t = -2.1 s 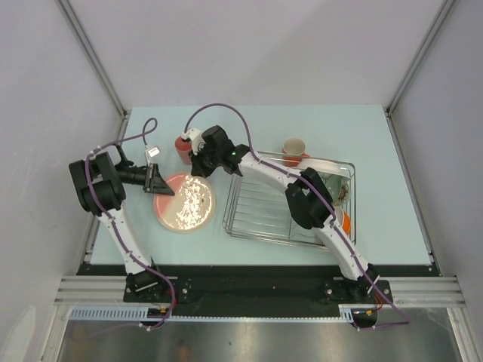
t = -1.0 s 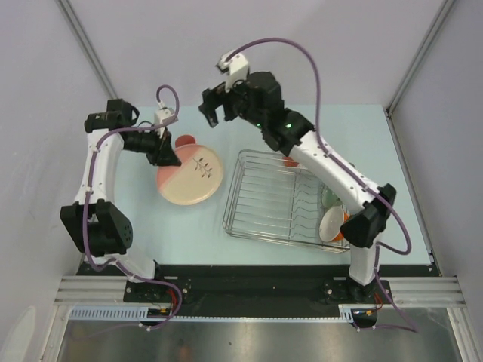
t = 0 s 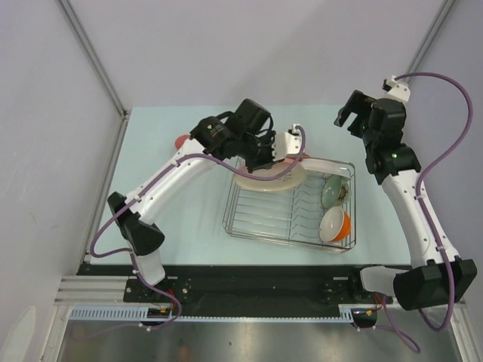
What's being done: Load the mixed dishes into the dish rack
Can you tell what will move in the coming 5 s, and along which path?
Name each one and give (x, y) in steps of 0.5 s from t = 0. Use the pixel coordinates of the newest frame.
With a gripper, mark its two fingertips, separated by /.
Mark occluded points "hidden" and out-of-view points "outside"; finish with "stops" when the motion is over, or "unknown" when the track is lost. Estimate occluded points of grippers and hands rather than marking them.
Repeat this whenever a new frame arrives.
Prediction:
pink and cream plate: (270, 175) (293, 179) (305, 193) (307, 199) (308, 203) (307, 208) stops
robot's left gripper: (271, 163)/(271, 167) (294, 170)/(294, 174) (307, 184)/(307, 188) (314, 191)/(314, 195) (314, 194)/(313, 198) (315, 192)/(312, 209) (312, 185)/(307, 213) (297, 130)/(300, 162) (215, 99)/(234, 118) (182, 128)/(203, 134) (166, 135)/(188, 138)
robot's right gripper: (340, 111)/(368, 121) (350, 119)/(376, 132) (351, 125)/(377, 138) (352, 127)/(378, 140) (348, 130)/(375, 143) (348, 131)/(375, 143) (346, 129)/(372, 142) (342, 130)/(367, 143) (332, 131)/(356, 143) (320, 138)/(343, 148) (318, 139)/(342, 148)

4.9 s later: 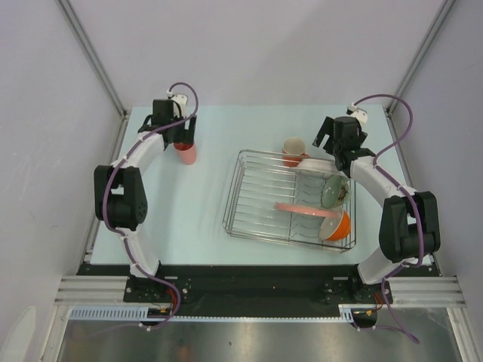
pink cup: (186, 149) (186, 149) (186, 148) (204, 127) (216, 117) (225, 123) (230, 128) (233, 131) (239, 127) (240, 149) (253, 165)
robot's left gripper: (169, 133)/(191, 137) (165, 137)/(183, 139) (178, 147)/(181, 148) (198, 135)/(200, 135) (221, 116)/(221, 116) (230, 121)/(230, 120) (237, 127)/(237, 126) (241, 130)/(241, 130) (230, 130)/(232, 126) (204, 142)/(210, 139) (203, 148)/(210, 146)
robot's right gripper: (319, 139)/(342, 148) (317, 139)/(340, 148) (319, 131)/(343, 141) (296, 110)/(316, 116) (255, 125)/(261, 130) (246, 129)/(241, 135) (239, 131)/(234, 137) (235, 131)/(233, 136) (235, 133)/(237, 137) (233, 144)/(250, 139) (247, 170)/(263, 161)

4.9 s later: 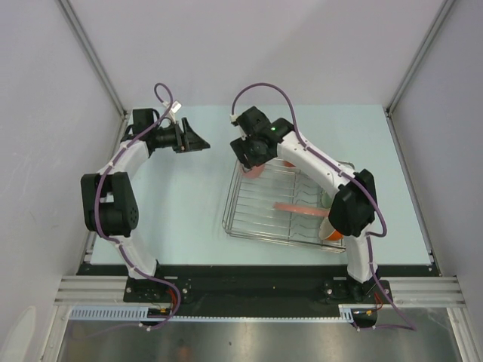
pink cup: (253, 164) (259, 175) (258, 182) stops
orange mug: (294, 152) (294, 152) (294, 152) (294, 152) (294, 152) (294, 152) (294, 152) (294, 152) (290, 138) (282, 111) (260, 115)
robot's left gripper: (203, 148)/(210, 146) (203, 149)/(210, 147) (203, 149)/(210, 147) (203, 149)/(210, 147) (203, 150)/(210, 148) (203, 150)/(210, 149) (203, 152)/(210, 150) (203, 153)/(210, 151) (201, 150)/(209, 148) (203, 134)/(210, 132) (220, 123)/(222, 127)
robot's right gripper: (246, 170)/(263, 161) (252, 180)/(268, 171) (252, 186)/(267, 176) (248, 186)/(268, 173) (248, 178)/(268, 164) (265, 146)/(289, 136) (273, 142)/(295, 138) (275, 150)/(292, 147) (280, 149)/(283, 149) (270, 106)/(272, 106) (262, 97)/(261, 99)

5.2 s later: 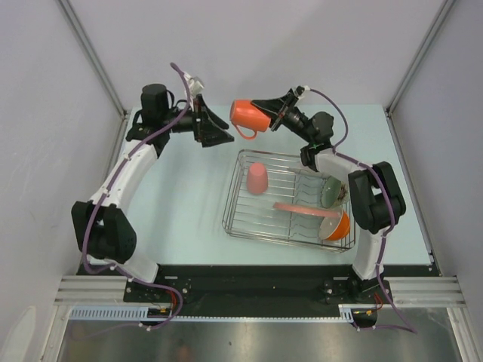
orange mug: (250, 117) (240, 123) (234, 126) (230, 127) (224, 128) (223, 129) (221, 131) (217, 133) (235, 178) (249, 196) (252, 201)
robot's left gripper: (228, 126)/(233, 137) (224, 135)/(232, 148) (219, 122)/(225, 131) (222, 119)/(225, 125) (222, 120)/(226, 125) (221, 121)/(226, 125) (215, 125)/(221, 129) (212, 118)/(221, 125) (232, 170)/(241, 182) (248, 182)/(256, 197) (251, 189)/(260, 204)
robot's right gripper: (252, 102)/(251, 104) (243, 106)/(241, 108) (235, 111)/(234, 114) (233, 111)/(231, 114) (224, 113)/(222, 116) (223, 114)/(222, 116) (244, 101)/(233, 120) (283, 98)/(275, 117) (311, 103)/(314, 119) (314, 114)/(322, 129) (315, 116)/(323, 132)

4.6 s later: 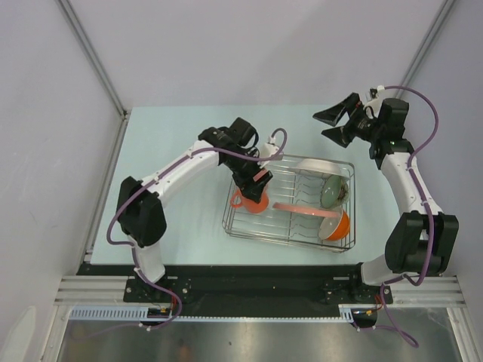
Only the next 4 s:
robot's left gripper: (252, 185)/(259, 201) (252, 191)/(261, 206) (255, 188)/(265, 204) (256, 188)/(266, 204) (256, 190)/(266, 205) (252, 199)/(264, 216) (250, 197)/(263, 215) (252, 171)/(265, 189) (209, 127)/(227, 139)
robot's right gripper: (315, 116)/(323, 131) (315, 117)/(323, 132) (315, 119)/(323, 134) (315, 119)/(323, 134) (314, 119)/(323, 134) (313, 119)/(322, 135) (312, 120)/(321, 135) (315, 123)/(327, 137) (312, 133)/(337, 138)

